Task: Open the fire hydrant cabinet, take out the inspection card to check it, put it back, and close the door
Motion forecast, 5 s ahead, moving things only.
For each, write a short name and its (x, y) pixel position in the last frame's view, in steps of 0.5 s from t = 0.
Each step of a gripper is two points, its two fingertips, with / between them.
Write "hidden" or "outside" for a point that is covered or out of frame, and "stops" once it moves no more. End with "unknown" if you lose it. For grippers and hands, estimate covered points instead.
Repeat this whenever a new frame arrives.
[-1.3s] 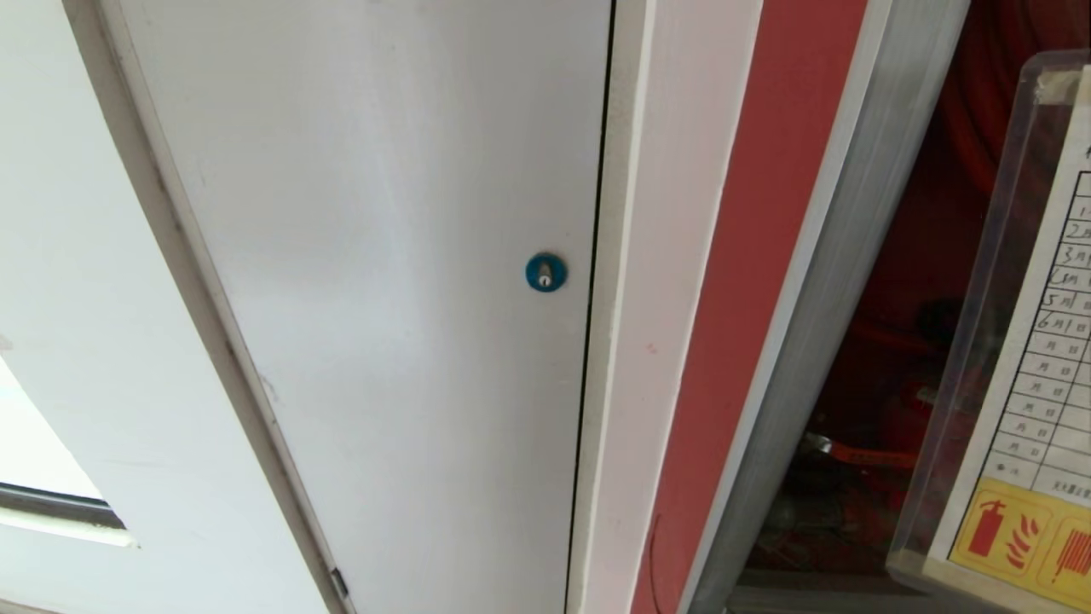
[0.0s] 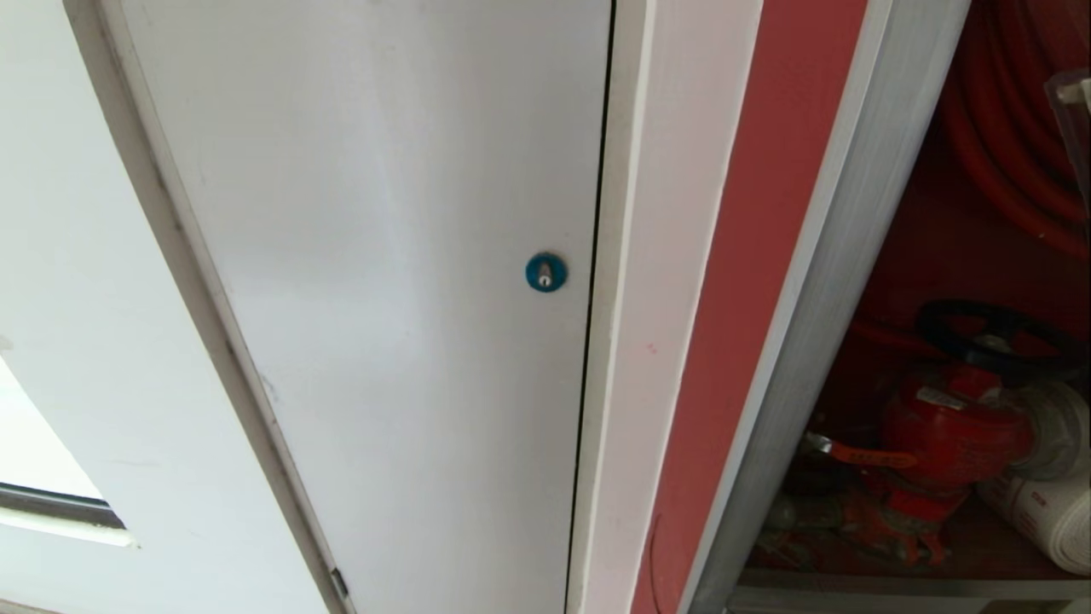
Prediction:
inspection card in clear sleeve: (1077, 133) (1066, 178) (1054, 224) (1040, 268) (1019, 303) (1018, 300) (1017, 301) (1016, 303) (1016, 304) (1017, 317) (1016, 338)

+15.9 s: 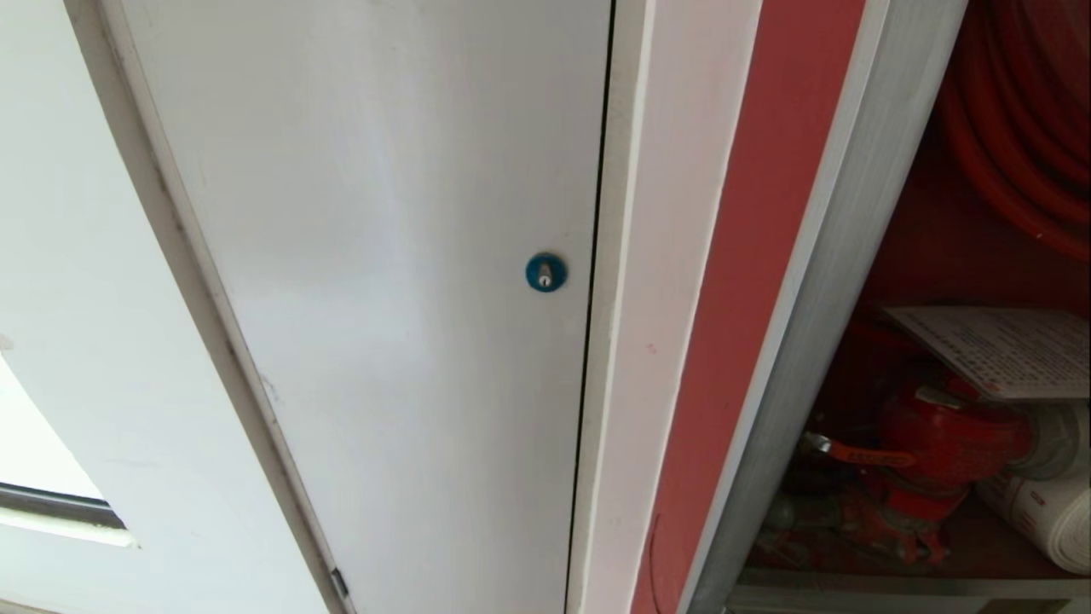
inspection card in clear sleeve: (1007, 351) (1007, 351) (995, 339) (949, 303) (884, 267) (834, 240) (796, 222) (781, 213) (772, 208) stops
metal-framed glass cabinet door: hidden hidden hidden hidden hidden (1072, 406) (1055, 362) (1047, 336) (1042, 321) stops

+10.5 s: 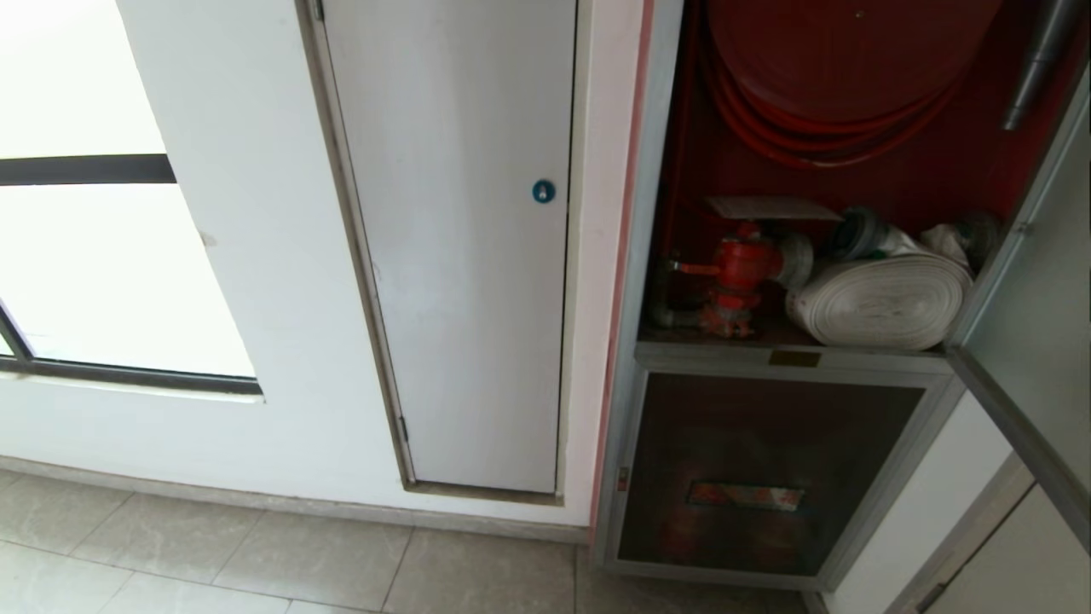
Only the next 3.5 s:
metal-framed glass cabinet door: (1042, 321) (1042, 328) (1037, 349) (1020, 331) (995, 287) (970, 242) (926, 208) (881, 189)
right gripper: outside outside outside outside outside (977, 275)/(980, 266) (875, 242)/(878, 234) (807, 217)/(811, 208)

